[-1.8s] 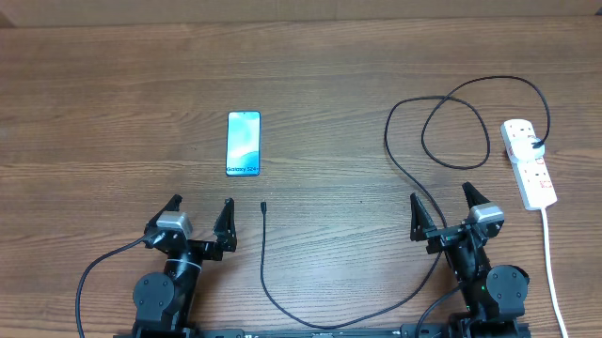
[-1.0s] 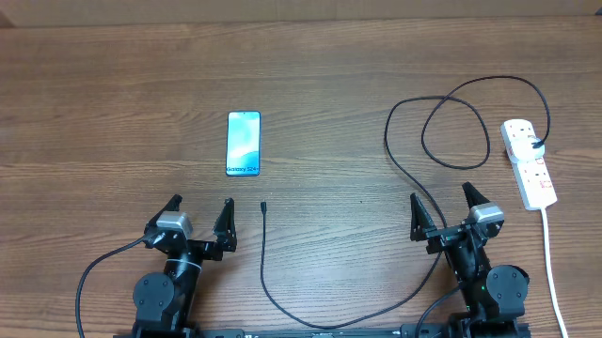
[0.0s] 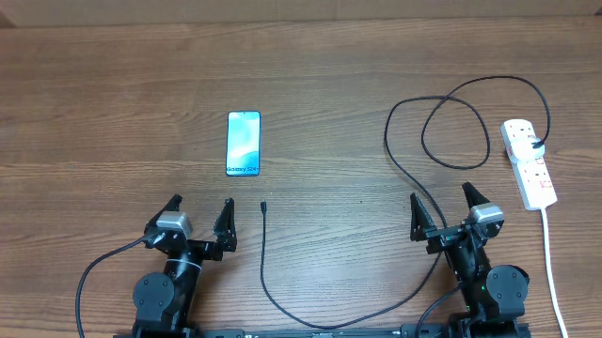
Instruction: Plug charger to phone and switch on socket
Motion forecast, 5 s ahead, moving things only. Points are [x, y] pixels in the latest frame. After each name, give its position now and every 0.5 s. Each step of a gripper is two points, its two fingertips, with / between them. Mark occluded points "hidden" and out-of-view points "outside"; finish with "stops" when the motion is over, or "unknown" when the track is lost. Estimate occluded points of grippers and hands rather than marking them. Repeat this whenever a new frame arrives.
robot's left gripper: [181, 197]/[227, 200] [181, 197]/[227, 200] [181, 197]/[227, 200] [188, 194]/[234, 202] [164, 198]/[219, 214] [181, 153]/[237, 163] [238, 157]/[238, 157] [255, 180]/[255, 180] [261, 204]/[261, 204] [265, 200]/[266, 200] [263, 210]/[271, 208]

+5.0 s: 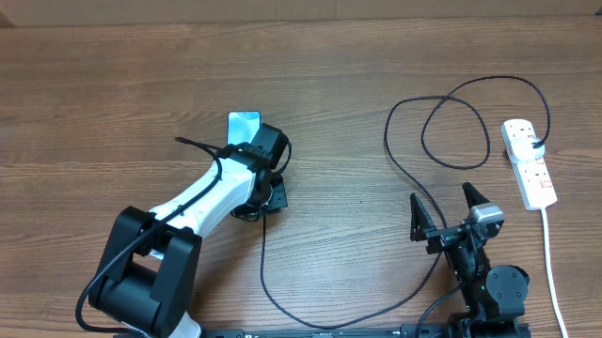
robot's left gripper: [263, 210]/[271, 208] [246, 213]/[288, 205] [246, 213]/[288, 205] [246, 213]/[288, 205] [246, 213]/[288, 205] [234, 167]/[281, 158] [223, 115]/[270, 108] [227, 141]/[268, 140] [221, 142]/[261, 139] [221, 148]/[260, 145] [220, 147]/[260, 145]

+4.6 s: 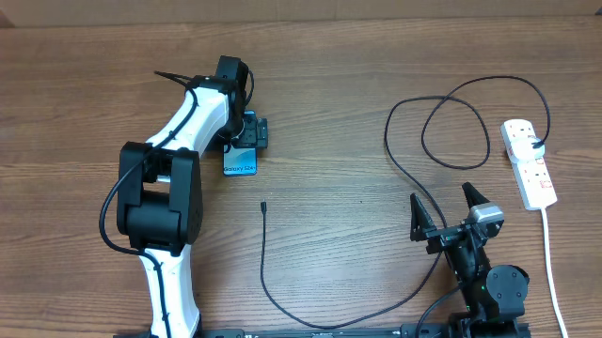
blue-screen smartphone: [241, 143] [241, 151] [242, 158] [242, 166] [243, 174] stops
robot's left gripper: [220, 148]/[260, 146] [221, 146]/[260, 144] [227, 153]/[254, 151] [227, 175]/[255, 172] [226, 172]/[267, 169] [227, 164]/[267, 162] [227, 158]/[268, 156] stops

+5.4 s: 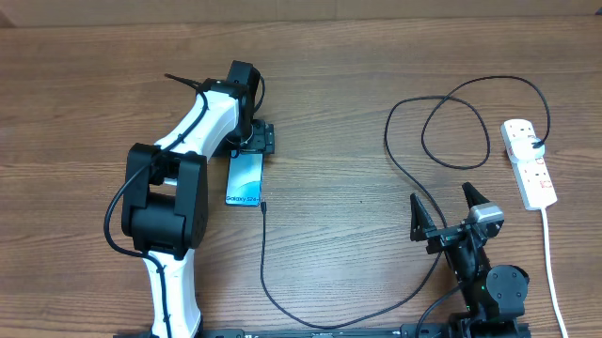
blue-screen smartphone: [245, 174] [245, 174] [245, 174] [245, 175] [245, 175] [246, 175] [248, 176] [249, 176] [252, 179] [257, 184] [261, 188]
robot's left gripper: [229, 154]/[266, 152] [229, 154]/[267, 152] [231, 157]/[265, 155] [229, 173]/[263, 171] [229, 174]/[264, 173] [230, 173]/[265, 173] [231, 173]/[266, 173] [233, 173]/[265, 174] [236, 173]/[264, 174] [244, 178]/[272, 176] [248, 186]/[276, 182]

